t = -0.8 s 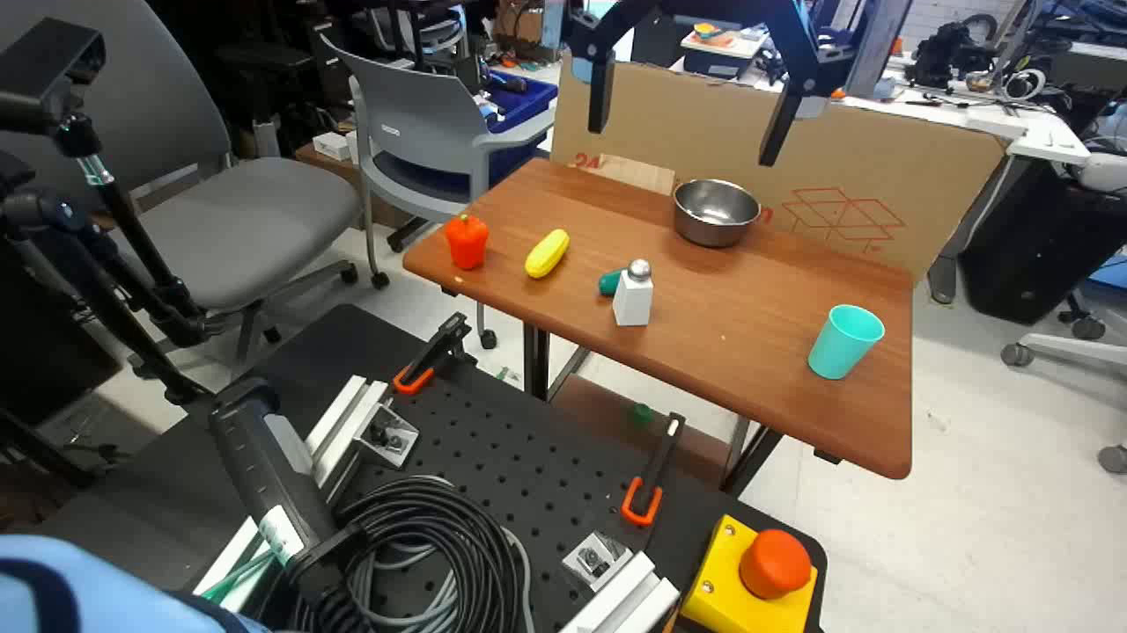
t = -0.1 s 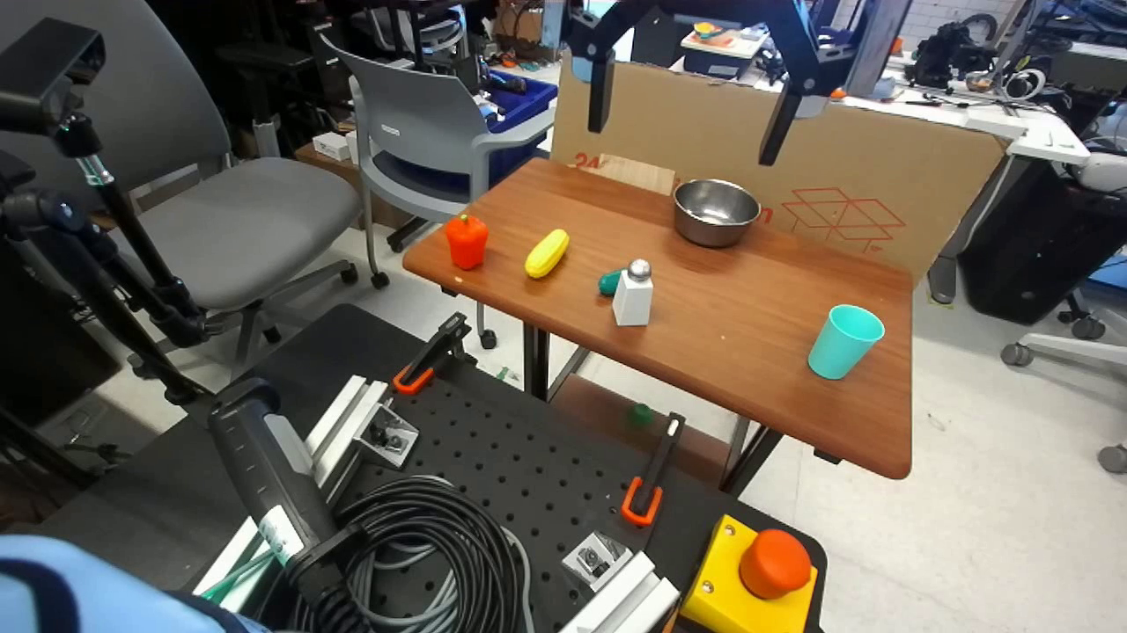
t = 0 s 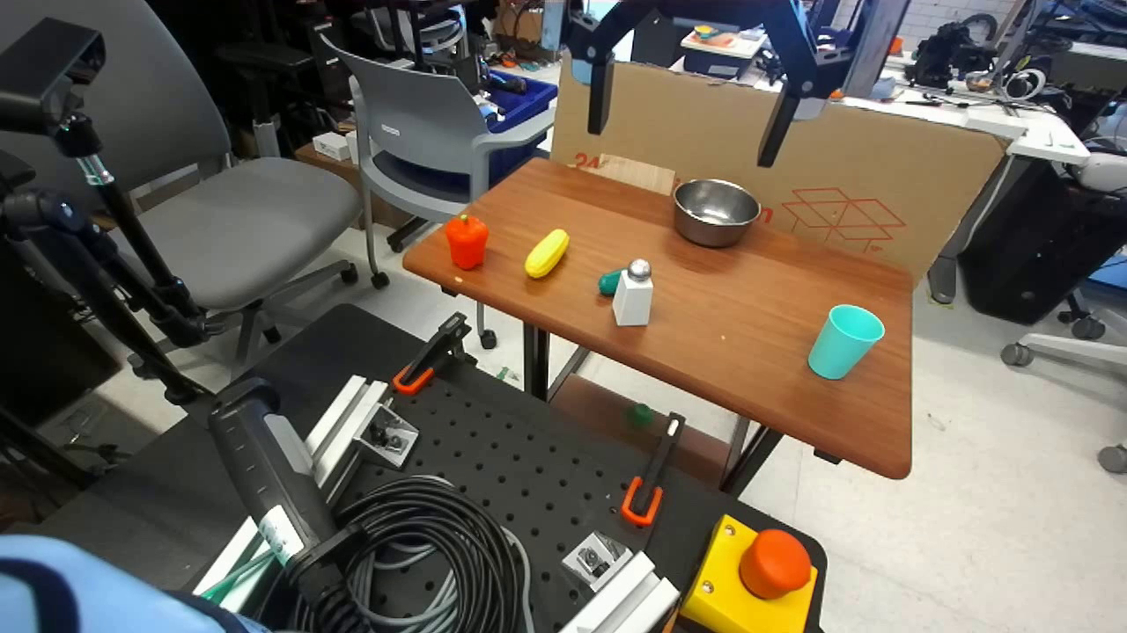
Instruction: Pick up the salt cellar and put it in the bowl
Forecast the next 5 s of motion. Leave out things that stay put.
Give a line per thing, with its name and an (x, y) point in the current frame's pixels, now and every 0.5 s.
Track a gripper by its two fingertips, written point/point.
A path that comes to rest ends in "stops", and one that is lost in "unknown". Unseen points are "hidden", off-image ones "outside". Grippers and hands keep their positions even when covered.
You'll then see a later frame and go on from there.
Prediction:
white salt cellar: (634, 294) (634, 294) (634, 294) (634, 294) (634, 294) (637, 291) (660, 264) (720, 160) (746, 155) (742, 166) (720, 186)
gripper: (761, 159)/(609, 132) (750, 186)/(625, 172) (688, 242)/(588, 236) (681, 277)/(592, 275) (674, 295)/(596, 295) (661, 302)/(608, 306) (661, 281)/(632, 284) (732, 171)/(700, 176) (763, 167)/(732, 170) (752, 180)/(724, 182) (728, 195)/(703, 196)

